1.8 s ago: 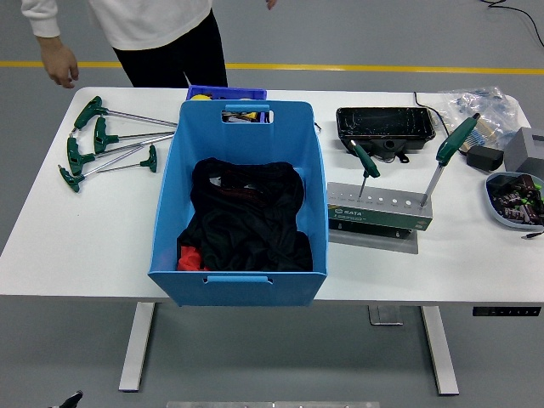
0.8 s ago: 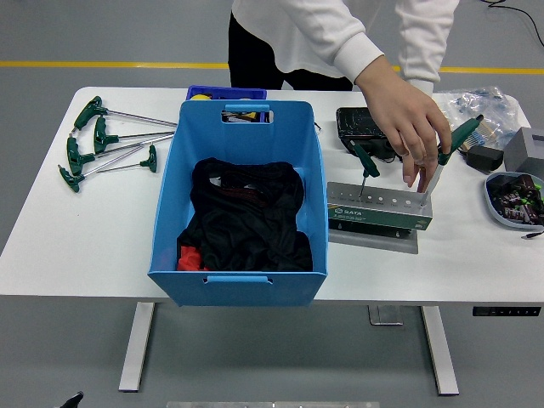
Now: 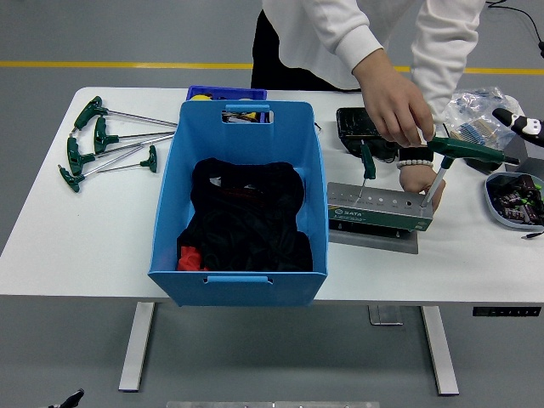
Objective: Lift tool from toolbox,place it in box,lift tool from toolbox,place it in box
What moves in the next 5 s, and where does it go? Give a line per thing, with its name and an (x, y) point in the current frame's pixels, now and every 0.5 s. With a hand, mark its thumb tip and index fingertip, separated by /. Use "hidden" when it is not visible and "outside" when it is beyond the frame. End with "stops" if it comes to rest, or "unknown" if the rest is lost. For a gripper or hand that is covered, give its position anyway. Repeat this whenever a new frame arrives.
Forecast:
large green T-handle hex key: (456, 164) (455, 162) (455, 162) (455, 163) (454, 165) (454, 164) (454, 162) (457, 158) (461, 138) (458, 113) (428, 92)
right robot hand: (495, 111)/(540, 44) (462, 129)/(493, 70) (432, 151)/(451, 114) (431, 163)/(450, 133) (425, 173)/(455, 141) (424, 172)/(455, 141) (424, 165)/(456, 139) (425, 157)/(460, 133) (433, 134)/(470, 106) (433, 109)/(473, 77) (401, 91)/(444, 53)
human hand on the left: (424, 133)/(429, 140) (327, 65)/(328, 70) (256, 49)/(250, 54) (256, 49)/(252, 54) (257, 48)/(252, 53) (258, 48)/(253, 52) stops
human hand on the right: (405, 195)/(419, 206) (404, 195)/(419, 206) (403, 195)/(418, 206) (403, 195)/(418, 206) (403, 195)/(418, 206) (404, 195)/(418, 206) (404, 195)/(419, 206) (404, 195)/(419, 206) (402, 193)/(416, 204) (377, 182)/(395, 195) (347, 176)/(364, 190)

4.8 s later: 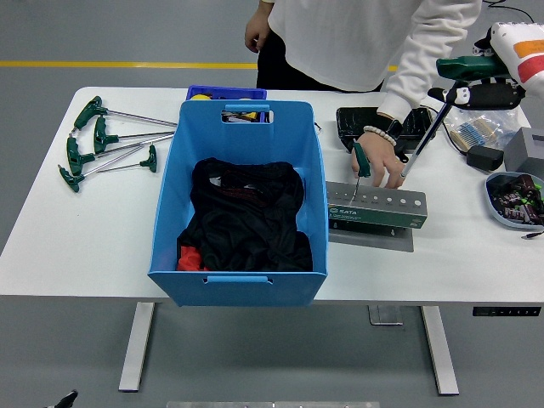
large green T-handle hex key: (454, 95) (389, 87) (291, 154) (255, 216) (216, 240) stops
right robot hand: (429, 93)/(472, 59) (359, 88)/(403, 44) (264, 160)/(293, 114) (254, 204)/(255, 149) (256, 196)/(237, 127) (282, 186)/(272, 127) (304, 187)/(305, 145) (322, 193)/(331, 164) (336, 198)/(349, 172) (345, 201)/(359, 171) (340, 204)/(356, 175)
human hand on the right: (355, 172)/(376, 186) (334, 183)/(348, 195) (332, 183)/(348, 195) (336, 184)/(350, 196) (338, 187)/(351, 197) (339, 187)/(352, 198) (340, 188)/(353, 198) (343, 188)/(354, 198) (345, 188)/(356, 198) stops

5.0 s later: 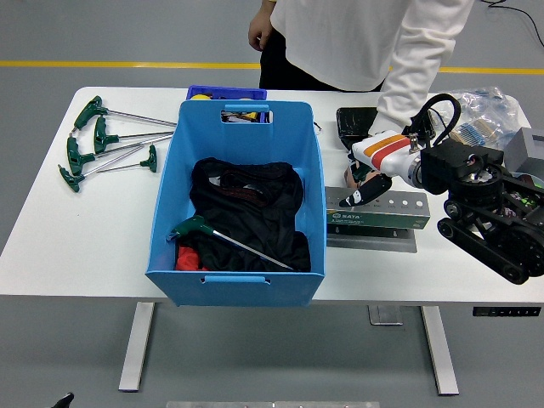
small green T-handle hex key: (360, 176) (365, 178) (368, 178) (368, 178) (364, 144) (350, 100) (258, 156) (235, 248) (228, 261) (225, 266) (225, 266)
right robot hand: (340, 204)/(356, 175) (346, 207)/(362, 178) (346, 205)/(364, 175) (343, 202)/(363, 173) (332, 166)/(357, 134) (309, 119)/(340, 82) (222, 182)/(241, 139) (224, 196)/(198, 122) (265, 184)/(247, 107) (326, 158)/(323, 82) (385, 110)/(409, 37)
human hand on the right: (347, 186)/(358, 196) (350, 182)/(359, 193) (345, 176)/(354, 192) (323, 82)/(315, 80) (377, 166)/(391, 184) (382, 169)/(400, 199) (291, 46)/(301, 52) (231, 43)/(239, 48) outside outside outside

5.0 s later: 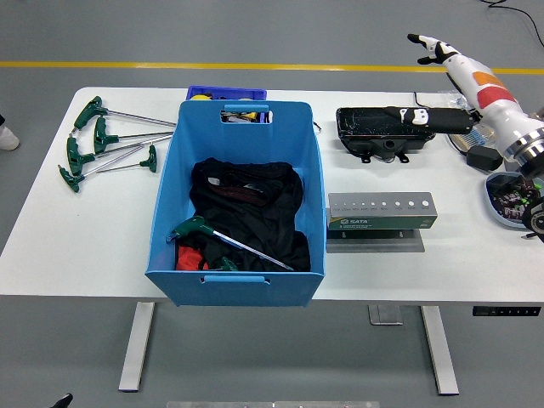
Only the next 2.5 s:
right robot hand: (385, 110)/(409, 37) (495, 111)/(503, 75) (531, 157)/(535, 103) (538, 145)/(532, 107) (542, 148)/(542, 112) (542, 149)/(542, 113)

